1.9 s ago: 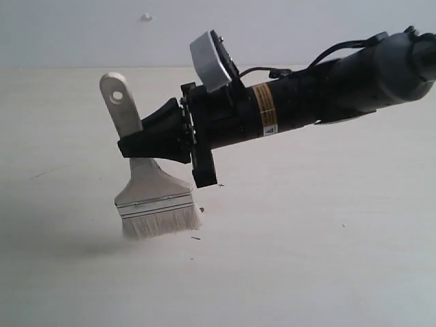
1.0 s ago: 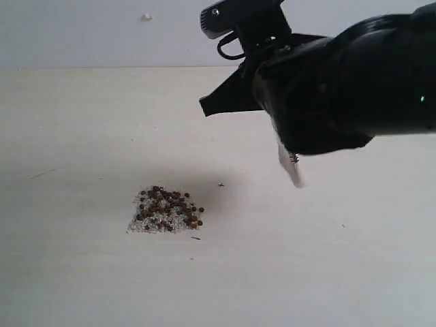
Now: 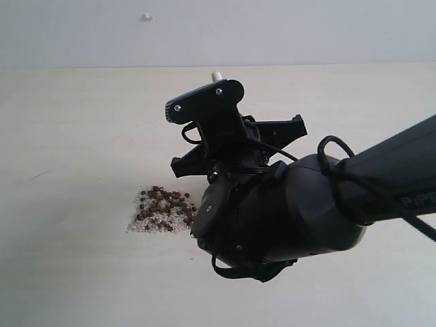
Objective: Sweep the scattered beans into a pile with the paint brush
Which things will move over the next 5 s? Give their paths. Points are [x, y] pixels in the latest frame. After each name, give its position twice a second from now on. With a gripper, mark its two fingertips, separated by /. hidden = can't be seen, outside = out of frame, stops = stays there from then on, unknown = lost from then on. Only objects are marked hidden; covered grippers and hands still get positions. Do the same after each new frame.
wide paint brush with wooden handle: [219, 162] [222, 159] [184, 161] [202, 142] [236, 149] [264, 144] [288, 129] [304, 105] [283, 139] [269, 174] [266, 198]
robot's right gripper: [228, 125]/[236, 122] [233, 121]/[241, 118] [177, 132]/[185, 129] [175, 97]/[183, 93] [233, 100]/[241, 95] [262, 114]/[270, 110] [266, 82]/[273, 79] [282, 69]/[289, 69] [257, 112]/[262, 114] [240, 129]/[244, 132] [242, 178]/[246, 181]

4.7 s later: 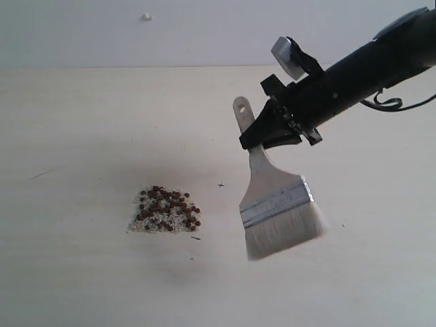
wide paint brush with wooden handle: [274, 190] [261, 202] [248, 215] [251, 228] [254, 230] [256, 230] stops
robot's right gripper: [242, 147]/[246, 150] [234, 170]/[238, 174] [224, 171]/[229, 174] [228, 186]/[233, 189] [231, 188]/[236, 191] [236, 183]/[250, 189] [246, 149]/[262, 153] [323, 59]/[323, 59] outside outside outside

